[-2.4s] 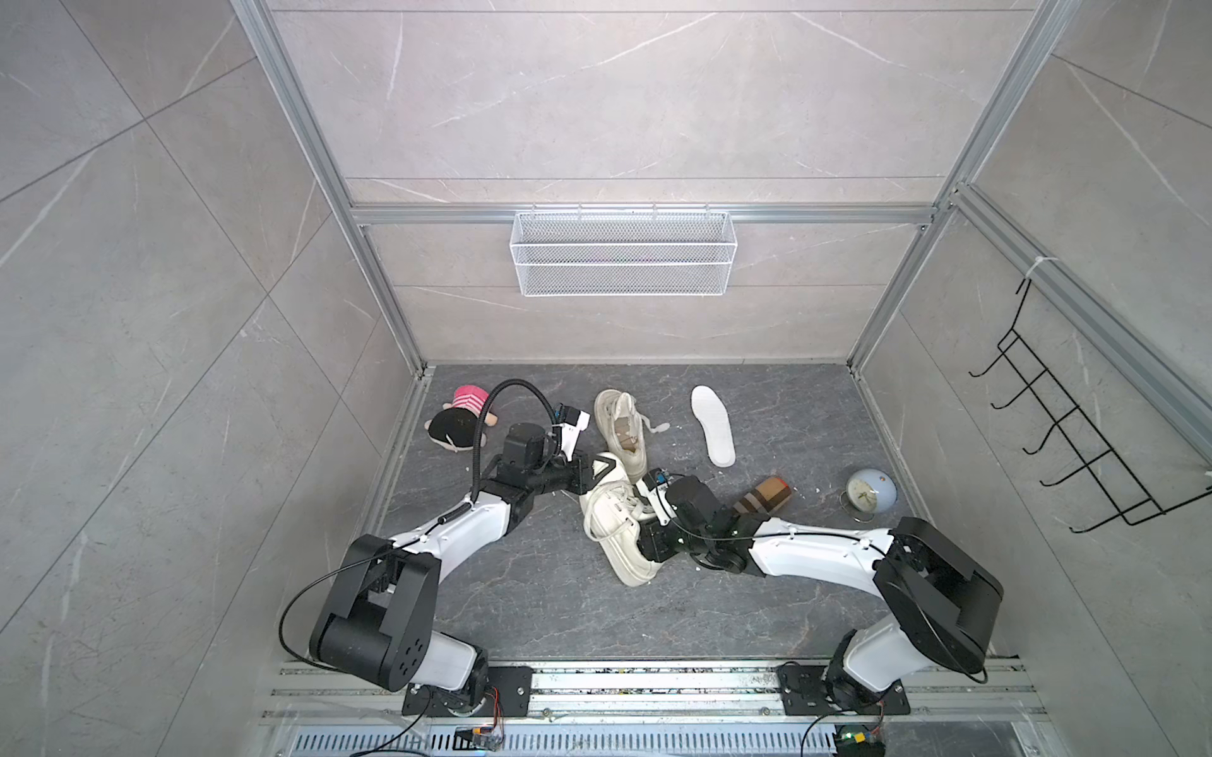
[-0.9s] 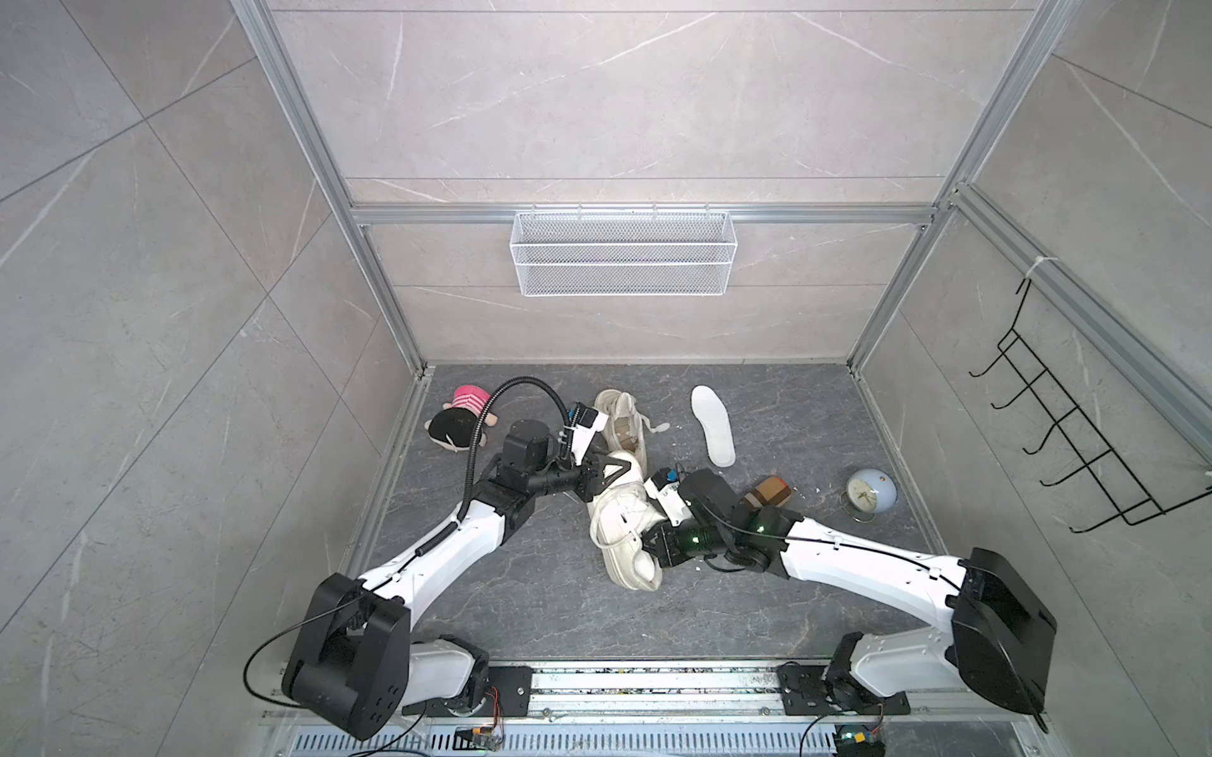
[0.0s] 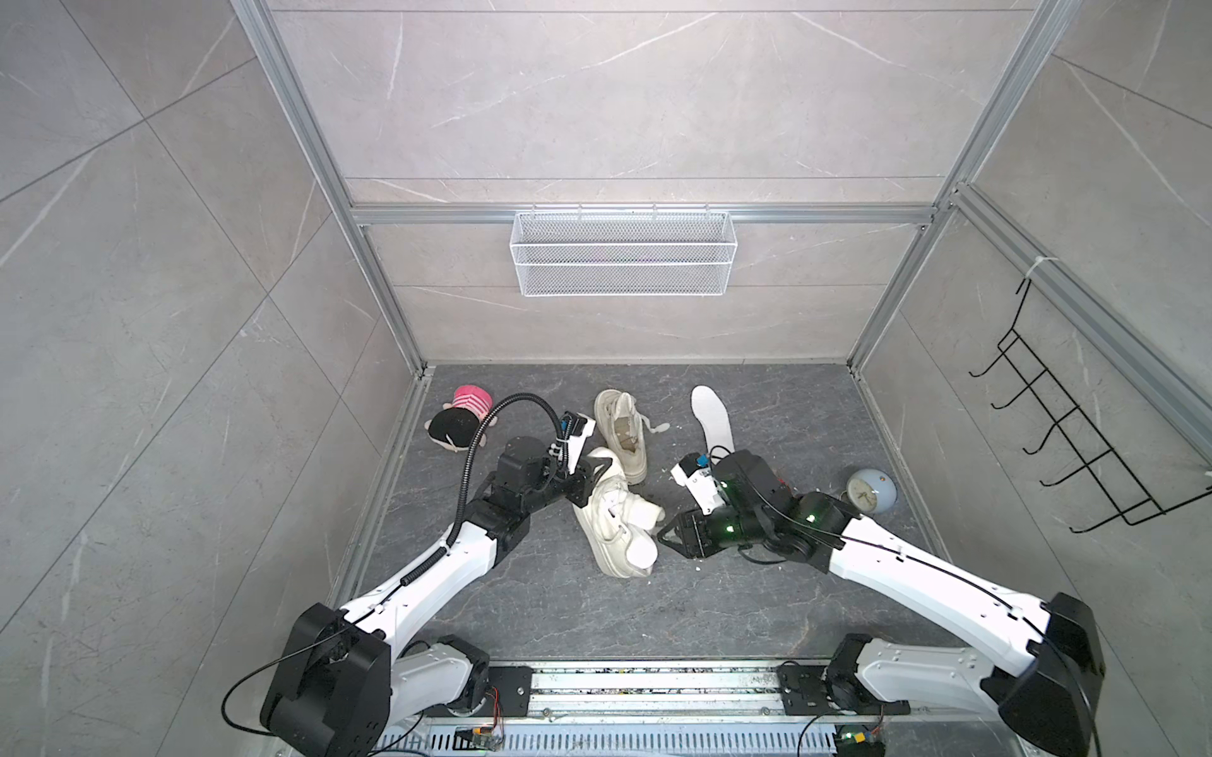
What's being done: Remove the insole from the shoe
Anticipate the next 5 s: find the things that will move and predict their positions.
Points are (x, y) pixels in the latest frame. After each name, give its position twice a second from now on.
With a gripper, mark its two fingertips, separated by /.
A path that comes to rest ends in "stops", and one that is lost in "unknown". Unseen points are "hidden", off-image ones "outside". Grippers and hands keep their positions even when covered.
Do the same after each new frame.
beige sneaker: (615, 515) (615, 515) (615, 515) (612, 522) (584, 515) (563, 509) (566, 509) (566, 511) (566, 511) (566, 505) (563, 470)
white insole: (621, 519) (623, 519) (628, 521) (642, 539) (679, 525) (709, 502) (711, 451) (694, 417) (685, 424) (682, 433) (682, 433)
robot's left gripper: (602, 457)/(611, 463) (602, 456)/(612, 462) (601, 455)/(611, 461) (592, 460)/(602, 465) (551, 458)/(561, 459) (530, 453)/(539, 453) (534, 454)/(543, 455) (535, 455)/(543, 455) (535, 455)/(543, 455) (536, 455)/(544, 456) (543, 414)/(549, 414)
robot's right gripper: (658, 539)/(675, 532) (647, 556)/(663, 550) (656, 552)/(657, 552) (686, 562)/(687, 562) (733, 579)/(734, 578) (748, 553)/(749, 553) (741, 487)/(742, 487) (713, 456)/(714, 456) (703, 457)/(704, 457) (698, 468)/(702, 470) (706, 454)/(731, 465)

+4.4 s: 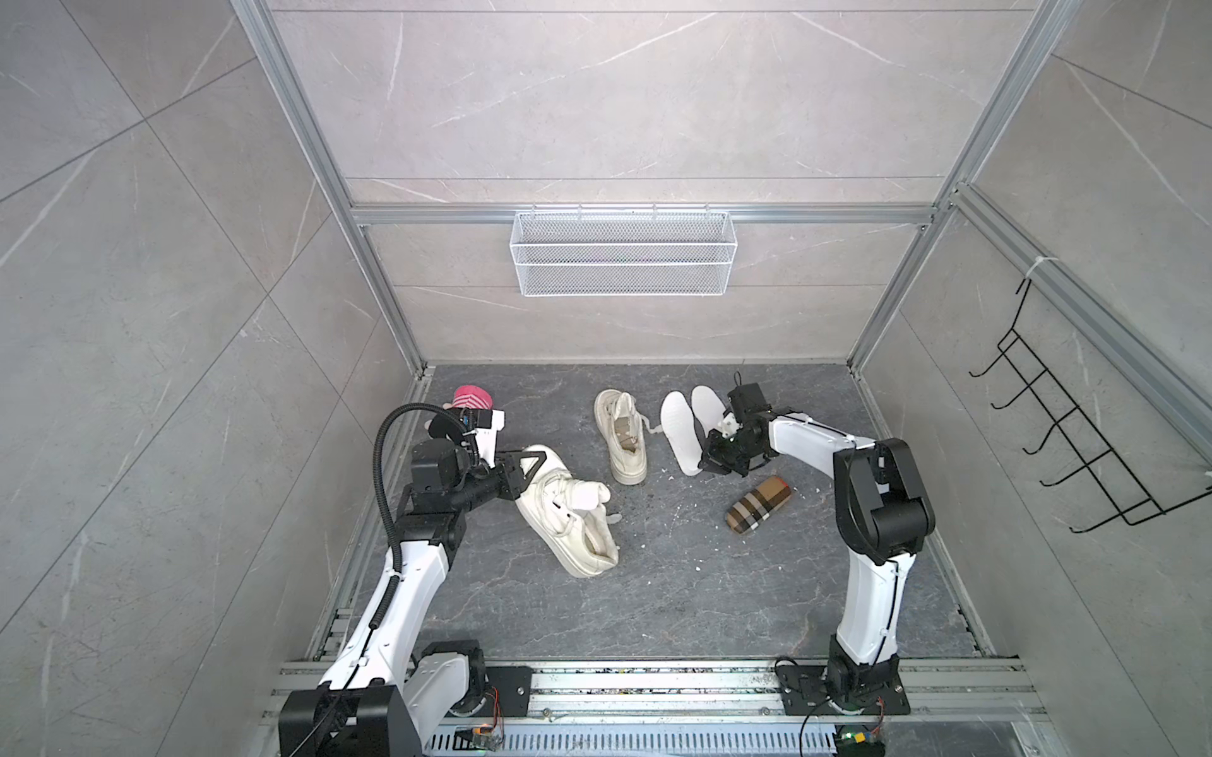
beige sneaker: (566, 511) (566, 490) (563, 441) (574, 441) (581, 443) stops
robot's left gripper: (535, 455)/(544, 455) (544, 436)/(551, 436) (547, 388)/(552, 387) (565, 395)/(569, 393) (571, 402)/(575, 398) (573, 409)/(583, 401) (569, 412)/(585, 402) (551, 386)/(579, 381) (506, 368)/(549, 375) (444, 461)/(500, 457) (417, 494)/(475, 480)
robot's right gripper: (700, 466)/(701, 467) (700, 458)/(721, 469) (720, 454)/(749, 464) (723, 459)/(753, 468) (724, 464)/(756, 474) (729, 465)/(761, 474) (736, 465)/(772, 474) (745, 468)/(787, 477) (766, 463)/(815, 472) (775, 458)/(825, 465) (777, 462)/(827, 468)

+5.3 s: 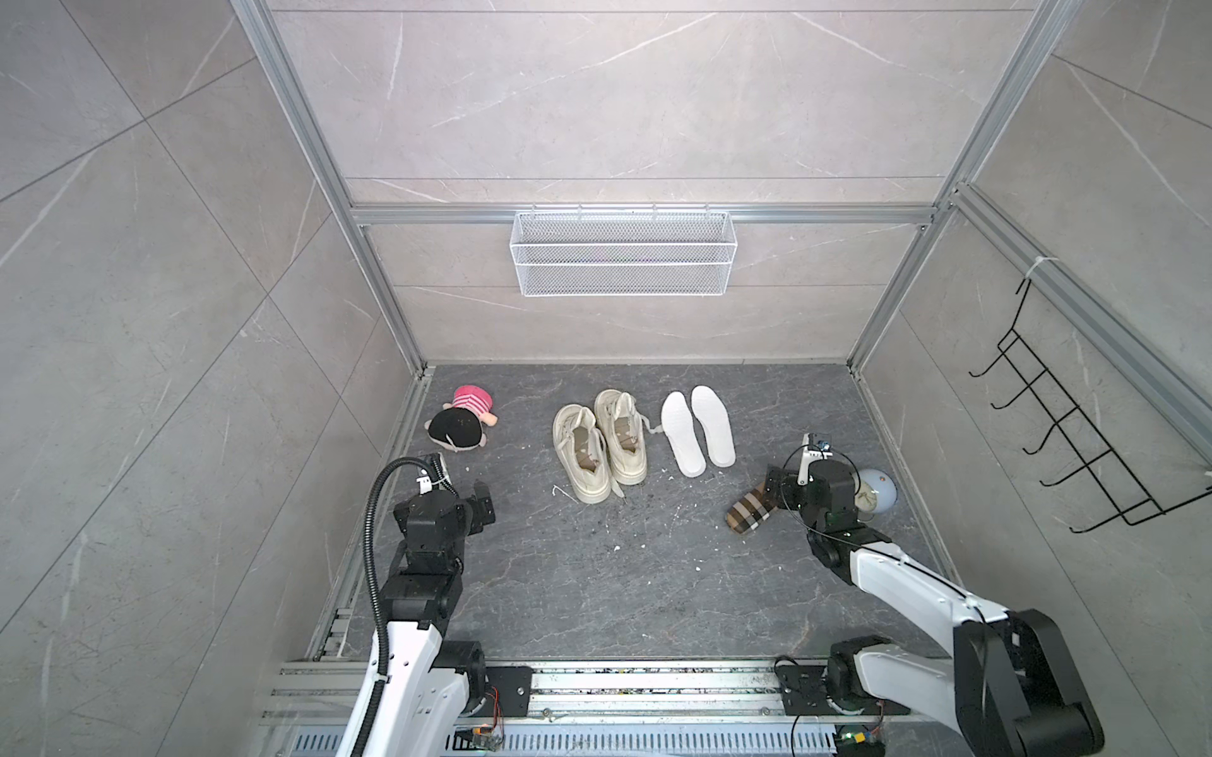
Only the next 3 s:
robot's left gripper: (419, 497)/(476, 483) (426, 508)/(480, 493) (428, 513)/(481, 498) (457, 502)/(506, 496) (477, 485)/(524, 489) (475, 486)/(521, 490) (454, 474)/(500, 469)

